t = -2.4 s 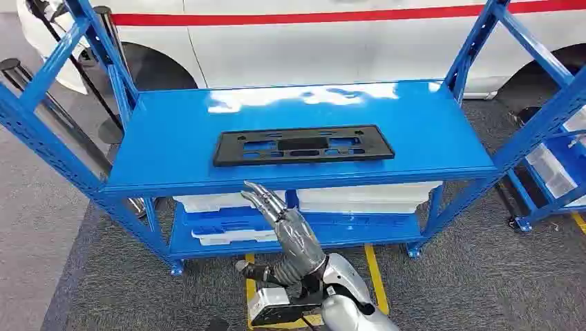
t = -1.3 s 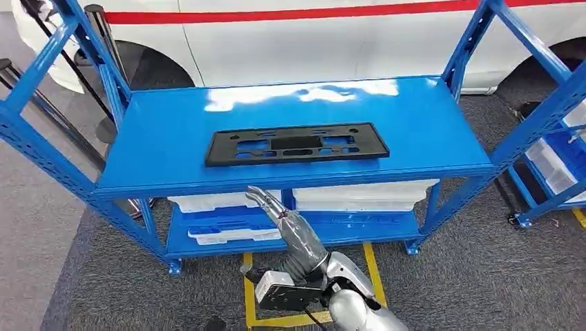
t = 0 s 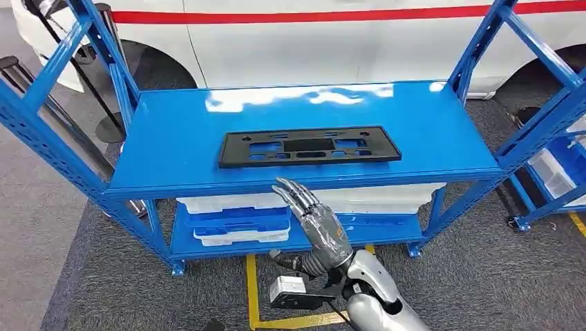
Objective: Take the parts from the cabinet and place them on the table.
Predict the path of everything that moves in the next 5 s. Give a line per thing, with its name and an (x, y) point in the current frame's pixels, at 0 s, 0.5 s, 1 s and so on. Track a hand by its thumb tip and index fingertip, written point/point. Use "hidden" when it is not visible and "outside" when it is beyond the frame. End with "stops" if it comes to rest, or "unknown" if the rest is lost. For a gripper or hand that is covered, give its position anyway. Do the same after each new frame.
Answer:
black plastic license plate holder: (308, 146) (307, 151) (308, 158) (302, 166) (307, 174) (303, 183) (300, 193) (297, 201) (296, 207) (286, 208) (285, 208)
right robot hand: (273, 253)/(273, 187) (283, 252)/(283, 189) (294, 251)/(294, 189) (304, 252)/(304, 190) (307, 253)/(307, 191) (313, 251)/(310, 190) (316, 250)/(310, 189) (316, 253)/(306, 193) (317, 259)/(305, 198) (319, 260)/(298, 201) (299, 245)/(267, 197)

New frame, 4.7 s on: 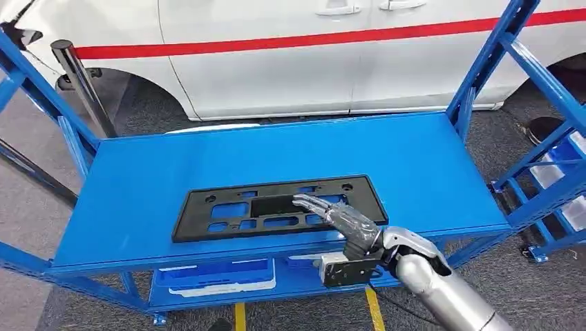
black plastic license plate holder: (278, 208) (290, 208) (276, 210) (278, 210) (276, 210) (271, 210) (269, 210) (275, 208) (282, 204) (290, 199) (288, 205)
right robot hand: (320, 261)/(293, 202) (286, 235)/(250, 193) (283, 230)/(251, 191) (292, 229)/(263, 194) (303, 230)/(277, 194) (314, 232)/(292, 193) (324, 233)/(306, 193) (330, 225)/(315, 192) (337, 218)/(325, 191) (346, 215)/(338, 194) (344, 224)/(337, 205)

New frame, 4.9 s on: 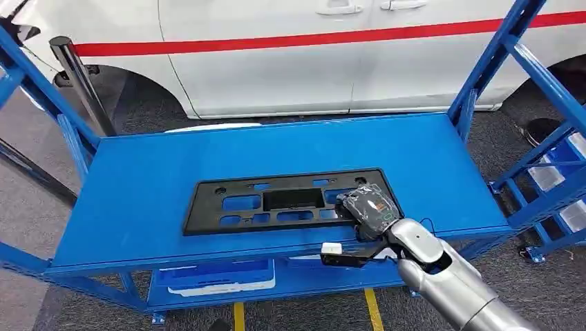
black plastic license plate holder: (291, 202) (271, 227) (250, 243) (239, 228) (234, 235) (230, 241) (225, 246) (223, 247) (223, 244) (228, 236) (249, 227)
right robot hand: (344, 219)/(337, 201) (342, 251)/(335, 230) (341, 277)/(333, 254) (340, 273)/(332, 249) (333, 276)/(324, 253) (330, 278)/(320, 255) (328, 280)/(317, 257) (328, 281)/(317, 258) (328, 280)/(317, 257) (329, 276)/(319, 253) (343, 275)/(339, 255)

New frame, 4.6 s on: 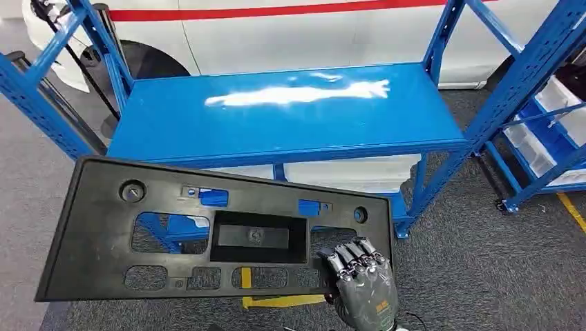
black plastic license plate holder: (229, 234) (254, 225) (278, 216) (306, 208) (339, 199) (411, 186) (442, 183) (459, 184) (472, 184) (476, 186) (481, 187)
right robot hand: (330, 275)/(320, 252) (346, 275)/(344, 256) (362, 275)/(367, 259) (381, 277)/(392, 262) (405, 281)/(418, 263) (444, 293)/(458, 271) (459, 297)/(475, 277) (463, 300)/(479, 281) (466, 302)/(484, 284) (469, 303)/(487, 286) (472, 305)/(491, 288)

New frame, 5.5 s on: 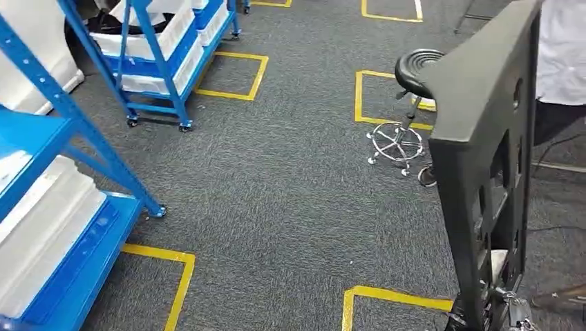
black plastic license plate holder: (486, 187) (496, 187) (496, 187) (500, 187) (503, 188) (501, 189) (499, 190) (493, 189) (487, 189) (479, 191) (470, 191)
right robot hand: (476, 307)/(496, 291) (479, 307)/(500, 291) (479, 307)/(500, 291) (482, 308)/(502, 292) (483, 308)/(504, 293) (482, 309)/(503, 295) (481, 310)/(503, 296) (479, 310)/(501, 296) (474, 309)/(496, 294) (468, 307)/(489, 291) (461, 305)/(481, 289)
human hand: outside outside (472, 49)/(477, 56) (404, 45)/(408, 49) (351, 34)/(354, 38) (298, 35)/(303, 39) (246, 35)/(251, 40) (192, 41)/(198, 46) (157, 48)/(162, 53) (143, 53)/(148, 58) (136, 58)/(141, 62)

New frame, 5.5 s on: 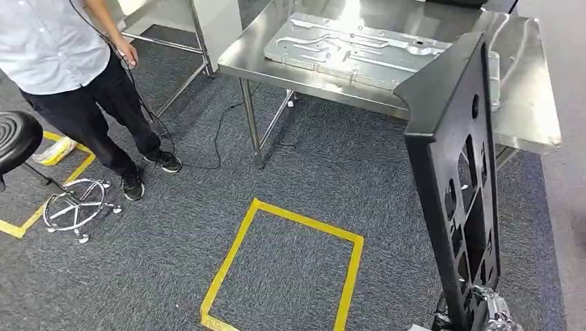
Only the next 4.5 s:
black plastic license plate holder: (460, 192) (456, 192) (467, 190) (465, 190) (472, 189) (483, 183) (490, 179) stops
right robot hand: (453, 304)/(473, 287) (452, 303)/(472, 287) (455, 303)/(475, 287) (455, 303)/(475, 286) (458, 300)/(478, 285) (468, 296)/(488, 280) (474, 292)/(494, 277) (477, 293)/(497, 277) (479, 292)/(500, 276) (481, 290)/(503, 273)
human hand: (128, 62)/(134, 67) (130, 61)/(136, 66) (119, 75)/(124, 80) (120, 78)/(125, 82) (111, 86)/(118, 90) (112, 87)/(118, 92) (101, 96)/(106, 100) (97, 103)/(103, 108) (92, 110)/(97, 115) (82, 116)/(89, 122)

